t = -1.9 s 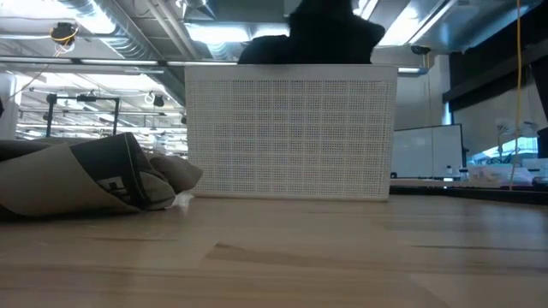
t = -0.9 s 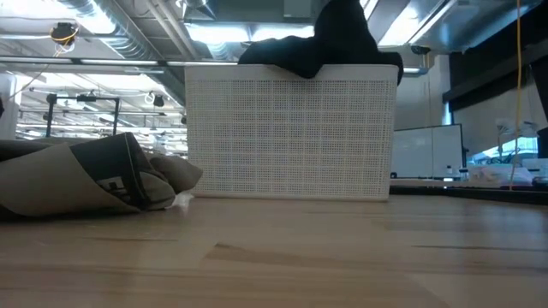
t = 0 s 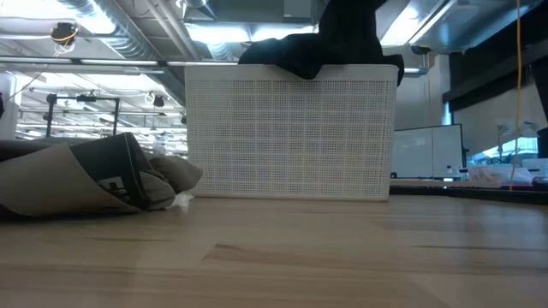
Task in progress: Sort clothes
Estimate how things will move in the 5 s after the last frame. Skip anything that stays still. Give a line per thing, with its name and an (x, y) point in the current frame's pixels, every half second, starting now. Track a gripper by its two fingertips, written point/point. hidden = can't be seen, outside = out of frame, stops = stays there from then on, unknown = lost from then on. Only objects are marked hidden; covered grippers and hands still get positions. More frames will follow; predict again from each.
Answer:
black garment: (329, 51) (307, 74) (305, 72) stops
beige garment with dark trim: (87, 176) (87, 176) (87, 176) (87, 176) (87, 176) (87, 176) (87, 176) (91, 178) (98, 181) stops
robot's right gripper: (346, 9)/(343, 8) (292, 65)/(297, 69) outside outside outside/(220, 6) outside/(170, 23) (122, 83)/(142, 90) (232, 181)/(238, 176) (335, 130)/(328, 125) (210, 48)/(222, 60) (125, 65)/(152, 82)

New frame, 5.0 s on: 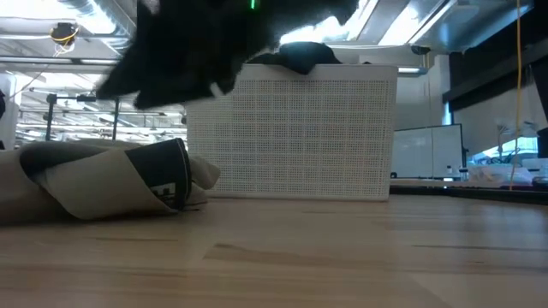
beige garment with dark trim: (98, 181) (106, 183) (124, 178) (188, 164) (188, 96) (218, 62) (268, 39) (284, 41) (265, 60) (267, 67) (259, 58)
robot's right gripper: (125, 65)/(152, 82) (195, 199)/(204, 190) (262, 201)/(261, 200) (320, 98)/(319, 98) outside outside outside outside (295, 102)/(295, 103) (301, 132)/(302, 132) (295, 65)/(302, 69)

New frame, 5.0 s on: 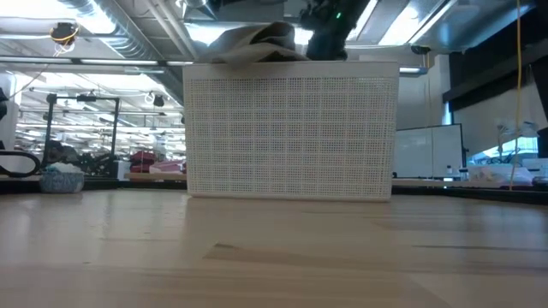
robot's left gripper: outside outside (217, 8)/outside (192, 41)/(191, 30) (171, 44)/(168, 31) (165, 77)/(163, 66) (154, 90)/(151, 80) (146, 85)/(143, 74) (146, 87)/(143, 78) stops
robot's right gripper: (295, 65)/(302, 69) (333, 15)/(337, 25) outside/(372, 15) (388, 28)/(385, 45) (393, 46)/(390, 63) (400, 59)/(396, 75) (409, 78)/(404, 92) (415, 60)/(407, 76) (425, 43)/(413, 61) stops

